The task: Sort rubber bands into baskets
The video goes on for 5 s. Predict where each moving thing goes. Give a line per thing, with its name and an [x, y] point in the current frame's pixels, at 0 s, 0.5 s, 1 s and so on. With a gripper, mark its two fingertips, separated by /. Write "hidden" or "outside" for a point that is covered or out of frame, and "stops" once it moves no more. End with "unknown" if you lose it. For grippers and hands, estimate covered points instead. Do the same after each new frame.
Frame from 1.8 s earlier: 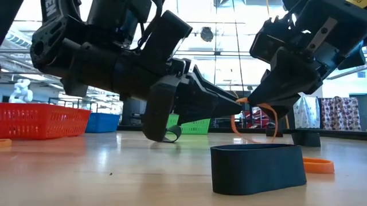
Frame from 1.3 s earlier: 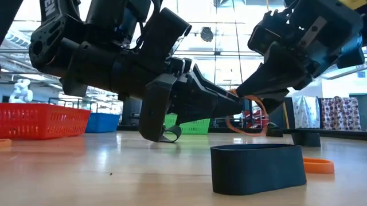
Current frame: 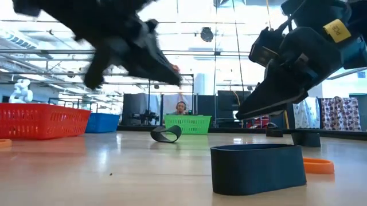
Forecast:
orange rubber band: [177, 79] [62, 96] hidden hidden hidden hidden hidden hidden hidden hidden hidden
orange rubber band: [312, 165] [312, 165] [312, 165] [312, 165] [312, 165] [312, 165] [306, 164] [288, 161] [247, 143] [230, 136] [225, 132]
robot's left gripper: [184, 83]/[184, 83] [62, 97]/[62, 97] [55, 103]/[52, 105] [55, 102]/[48, 106] [93, 79]/[87, 75] [161, 52]/[152, 44] [172, 102]/[163, 102] [178, 105]/[172, 105] [201, 119]/[207, 113] [200, 125]/[204, 120] [202, 123]/[208, 117]
robot's right gripper: [240, 111]/[237, 117] [240, 111]/[237, 117] [240, 110]/[236, 116] [240, 110]/[236, 116] [268, 95]/[252, 101] [255, 134]/[235, 130] [250, 160]/[232, 153] [230, 139]/[230, 139] [212, 114]/[212, 114] [215, 120]/[215, 120] [210, 111]/[210, 111]

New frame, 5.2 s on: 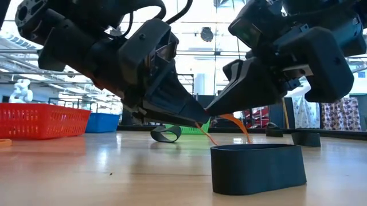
orange rubber band: [222, 130] [214, 129] [126, 111] hidden hidden hidden hidden hidden hidden hidden hidden
orange rubber band: [3, 143] [3, 143] [3, 143] [3, 143] [3, 143] [3, 143] [3, 143] [6, 144] [13, 137] [20, 128] [30, 119]
robot's left gripper: [202, 123]/[207, 118] [203, 123]/[204, 122] [139, 108]/[139, 108] [59, 89]/[59, 89] [56, 91]/[55, 92] [56, 92]/[52, 95] [56, 85]/[38, 83] [20, 143]/outside [17, 145]/[3, 148] [47, 107]/[46, 107] [59, 78]/[59, 78]
robot's right gripper: [210, 111]/[210, 111] [211, 111]/[209, 111] [213, 116]/[209, 114] stops

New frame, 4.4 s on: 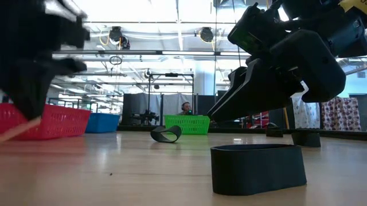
orange rubber band: [18, 130] [28, 121] [37, 111] [45, 103] hidden hidden hidden hidden hidden hidden hidden
robot's left gripper: [34, 125]/[34, 125] [61, 74]/[61, 74] [54, 97]/[53, 97] [59, 95]/[52, 100] [76, 64]/[59, 51] [84, 4]/outside outside outside [113, 10]/outside [109, 22]/[77, 9] [110, 29]/[79, 17]
robot's right gripper: [215, 118]/[210, 116] [215, 118]/[210, 116] [215, 118]/[210, 116] [215, 118]/[210, 116] [184, 48]/[183, 60] [238, 76]/[228, 92] outside outside outside outside [281, 83]/[280, 83]

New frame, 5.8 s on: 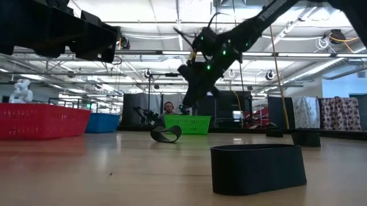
wide black rubber band: [188, 103] [192, 107] [197, 112] hidden hidden hidden hidden hidden hidden hidden hidden
robot's left gripper: [110, 36]/[80, 25] [111, 36]/[81, 25] [111, 36]/[81, 25] [115, 56]/[93, 43] [3, 38]/outside outside outside outside outside outside outside
robot's right gripper: [183, 102]/[183, 102] [184, 106]/[187, 108] [191, 113]/[199, 116] [200, 103]/[208, 106] [204, 76]/[208, 84] [220, 72]/[221, 72] [214, 76]/[216, 75] stops

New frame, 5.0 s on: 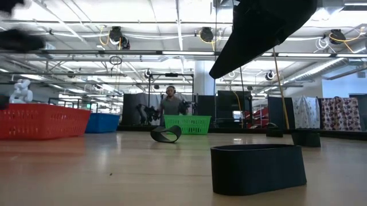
wide black rubber band: [2, 102] [131, 69] [173, 88] [174, 92] [179, 104] [178, 112] hidden hidden hidden hidden hidden
robot's left gripper: outside [125, 77]/[125, 78] [173, 92]/[173, 92] [180, 90]/[180, 90] [180, 104]/[180, 104] [181, 107]/[182, 106] [178, 109]/[182, 107] [173, 106]/[177, 105] [169, 106]/[171, 102] [146, 111]/[140, 106] [32, 114]/[7, 110]
robot's right gripper: [213, 76]/[216, 76] [214, 76]/[216, 76] [229, 81]/[229, 80] [236, 85]/[236, 82] [236, 85]/[236, 81] [235, 85]/[235, 81] [235, 85]/[235, 81] [235, 85]/[234, 81] [236, 85]/[235, 81] [254, 96]/[253, 91] [293, 131]/[296, 123]

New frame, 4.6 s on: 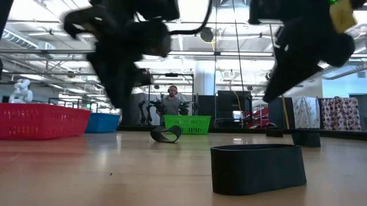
wide black rubber band: [306, 139] [300, 138] [300, 137] [300, 138] [279, 131] [230, 110] [190, 94] [187, 96] [202, 110] hidden hidden
robot's left gripper: [127, 112]/[119, 108] [17, 114]/outside [6, 84]/outside [22, 52]/[1, 51] [45, 62]/[35, 65] outside outside outside outside outside outside
robot's right gripper: [265, 100]/[265, 94] [292, 133]/[295, 124] [295, 137]/[300, 129] [293, 140]/[298, 133] [284, 131]/[284, 130] [221, 104]/[221, 104] [192, 96]/[192, 96] [189, 98]/[191, 99] [196, 105]/[201, 107] [188, 96]/[195, 99] [174, 53]/[176, 65]

